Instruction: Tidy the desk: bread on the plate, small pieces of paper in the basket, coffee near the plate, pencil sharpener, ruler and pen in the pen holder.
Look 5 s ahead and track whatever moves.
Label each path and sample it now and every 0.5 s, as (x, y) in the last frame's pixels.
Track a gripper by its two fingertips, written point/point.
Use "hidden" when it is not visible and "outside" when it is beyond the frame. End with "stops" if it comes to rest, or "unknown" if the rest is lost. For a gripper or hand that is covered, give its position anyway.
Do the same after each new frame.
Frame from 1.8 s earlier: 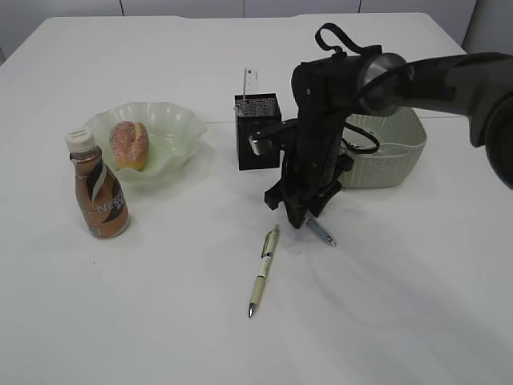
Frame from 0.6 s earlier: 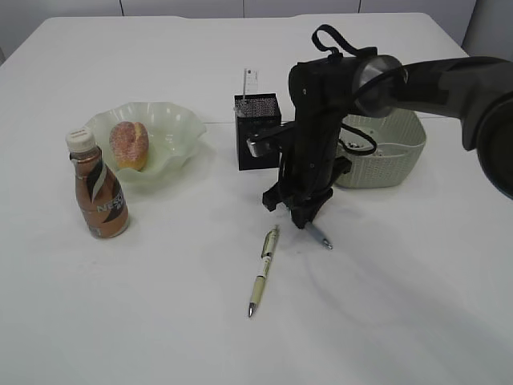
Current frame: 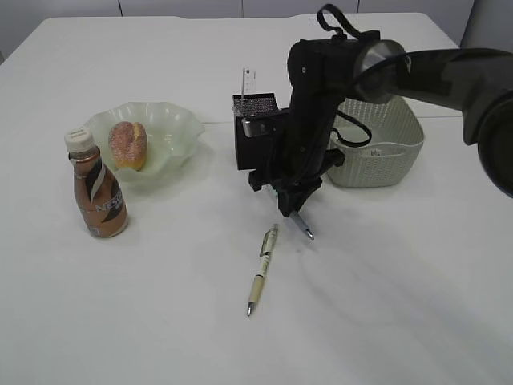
light blue pen: (286, 205) (289, 176) (292, 136) (287, 102) (272, 78) (257, 56) (258, 80) (259, 104) (260, 123) stops
robot's right gripper: (287, 210)/(292, 208) (289, 182)/(294, 180) (301, 174)/(307, 171) (284, 73)/(290, 71) (271, 39)/(277, 38) (257, 63)/(262, 62) (255, 76)/(262, 74) (248, 78)/(268, 72) (260, 83)/(284, 80) (274, 174)/(301, 176) (287, 236)/(320, 239)

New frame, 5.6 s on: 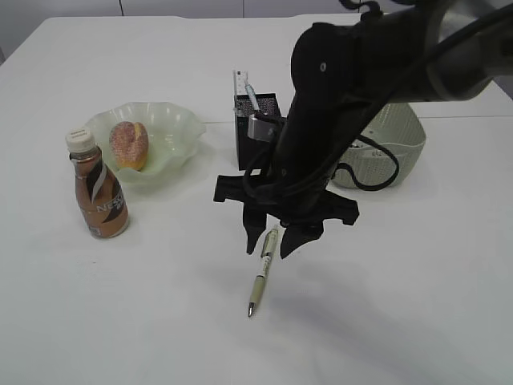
pale yellow pen: (264, 270) (264, 270) (264, 270) (264, 270) (264, 270) (264, 270) (273, 272) (274, 266) (277, 236) (294, 157) (300, 77)
robot's right gripper: (251, 246)/(281, 251) (241, 257)/(268, 263) (245, 244)/(272, 248) (252, 264)/(279, 267) (251, 270)/(278, 273) (255, 270)/(283, 273) (270, 269)/(279, 269) (285, 262)/(290, 262) (258, 247)/(263, 245) (271, 193)/(276, 191) (320, 63)/(325, 62)

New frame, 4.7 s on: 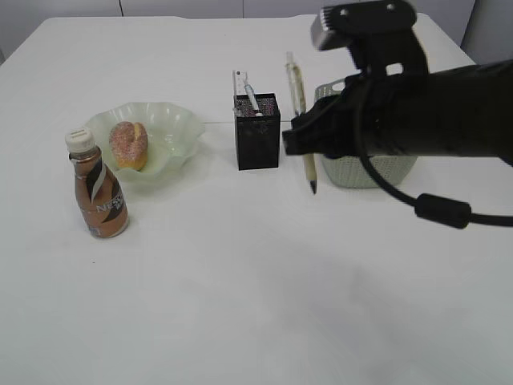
pale yellow pen: (301, 123) (296, 44) (273, 40) (274, 54) (269, 65) (264, 82) (256, 121) stops
robot's right gripper: (303, 125)/(308, 124) (294, 45)/(299, 44) (268, 40)/(272, 39) (271, 59)/(275, 58) (270, 68)/(274, 67) (265, 71)/(269, 70) (257, 73)/(274, 68) (278, 65)/(298, 62) outside outside outside

